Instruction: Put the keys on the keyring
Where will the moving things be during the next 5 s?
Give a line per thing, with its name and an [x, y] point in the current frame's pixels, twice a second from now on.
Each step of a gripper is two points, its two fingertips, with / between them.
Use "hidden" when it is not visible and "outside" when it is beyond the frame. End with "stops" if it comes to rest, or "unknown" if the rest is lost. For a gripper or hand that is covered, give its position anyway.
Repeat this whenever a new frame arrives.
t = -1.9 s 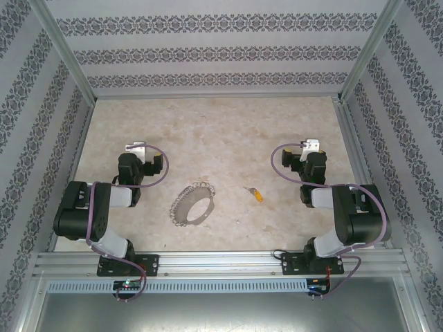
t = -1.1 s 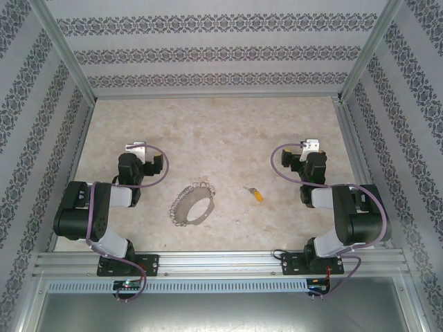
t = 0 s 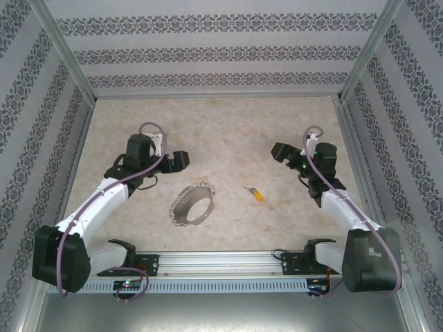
robot's left gripper: [166, 159]/[187, 157] [200, 191]/[218, 191] [209, 197]/[227, 199] [212, 195]/[230, 197] [213, 192]/[231, 195] [210, 184]/[228, 189] [208, 199]/[219, 202] [210, 196]/[219, 199] [207, 197]/[215, 200] [209, 194]/[216, 197] [206, 179]/[218, 183]
robot's right gripper: [273, 145]/[287, 151] [249, 169]/[263, 175] [252, 169]/[267, 176] [253, 170]/[268, 177] [253, 170]/[269, 177] [254, 170]/[269, 177] [252, 172]/[268, 178] [252, 173]/[268, 179] [252, 173]/[268, 180] [252, 174]/[268, 181] [226, 188]/[242, 185]

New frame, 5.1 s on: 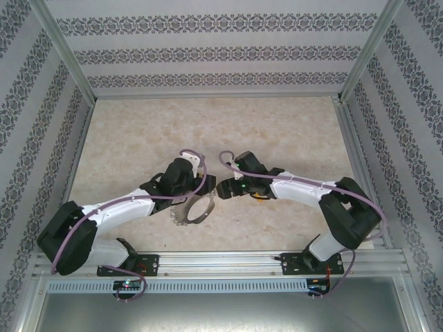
robot's left gripper: [201, 175]/[214, 178] [175, 169]/[191, 169] [174, 171]/[190, 170] [176, 174]/[192, 173] [185, 180]/[198, 181] [209, 189]/[218, 194] [215, 193]/[223, 198] [212, 192]/[221, 198] [211, 192]/[220, 197] [210, 194]/[217, 199] [209, 195]/[215, 199]
robot's right gripper: [221, 190]/[237, 185] [219, 201]/[235, 192] [217, 198]/[233, 189] [218, 196]/[233, 188] [219, 192]/[234, 186] [235, 179]/[252, 176] [247, 175]/[265, 175] stops

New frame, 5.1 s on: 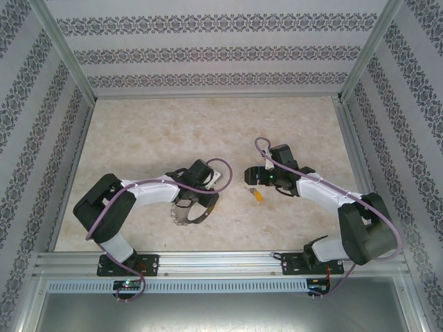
metal plate with keyrings: [193, 203] [195, 203] [195, 203] [200, 203] [204, 204] [201, 207] [202, 205] [201, 206] [200, 206] [196, 208] [192, 208]
robot's left gripper: [209, 195]/[215, 199] [211, 193]/[212, 193] [210, 193]/[210, 193] [217, 195]/[217, 195] [222, 198]/[222, 198] [220, 201]/[220, 201] [220, 199]/[220, 199] [219, 198]/[219, 198] [217, 199]/[217, 199] [214, 198]/[214, 198] [208, 195]/[208, 195]
robot's right gripper: [248, 176]/[265, 176] [248, 173]/[269, 174] [250, 169]/[268, 170] [251, 170]/[269, 171] [251, 176]/[267, 176] [257, 179]/[271, 181] [255, 178]/[268, 180] [255, 184]/[264, 185] [251, 181]/[260, 182] stops

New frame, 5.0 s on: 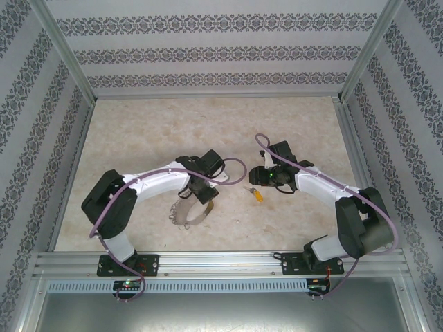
robot's left gripper: [208, 195]/[208, 195] [207, 199]/[207, 199] [206, 196]/[209, 201] [201, 179]/[209, 184] [197, 178]/[206, 180] [196, 181]/[205, 183] [208, 190]/[216, 194] [218, 197]/[224, 203] [214, 199]/[221, 205] [211, 198]/[217, 204] [207, 192]/[214, 199]
robot's right gripper: [251, 178]/[260, 179] [252, 178]/[261, 178] [252, 177]/[262, 178] [239, 182]/[250, 181] [216, 201]/[229, 195] [213, 201]/[226, 194] [231, 185]/[246, 181] [241, 190]/[256, 187] [245, 189]/[260, 187] stops

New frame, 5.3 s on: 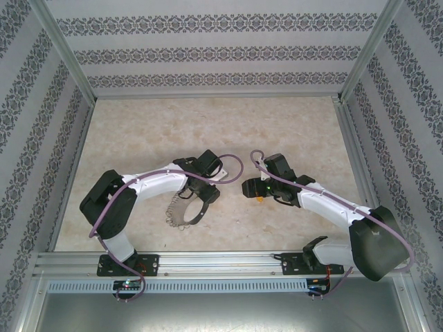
robot's left gripper: [207, 189]/[213, 197] [199, 187]/[205, 192] [199, 193]/[204, 197] [201, 193]/[205, 196] [201, 194]/[205, 197] [203, 192]/[206, 195] [206, 194]/[206, 194] [211, 195]/[211, 195] [212, 194]/[212, 195] [217, 195]/[217, 195] [213, 201]/[213, 201]
robot's right gripper: [245, 188]/[260, 186] [245, 187]/[260, 185] [246, 187]/[260, 185] [246, 186]/[261, 184] [247, 186]/[261, 184] [247, 185]/[262, 184] [247, 185]/[262, 184] [253, 186]/[267, 185] stops

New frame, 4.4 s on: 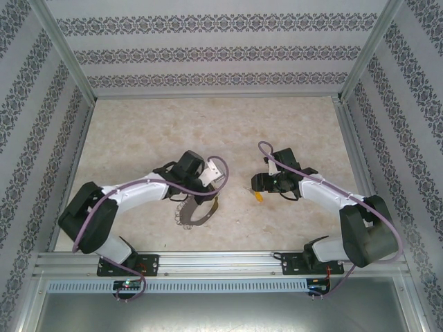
robot's left gripper: [216, 194]/[216, 194] [214, 200]/[214, 200] [210, 197]/[213, 202] [203, 184]/[209, 190] [208, 196]/[212, 199] [209, 202]/[212, 204] [209, 203]/[212, 205] [211, 201]/[213, 203] [212, 203]/[212, 203] [215, 197]/[215, 197] [211, 197]/[216, 202]

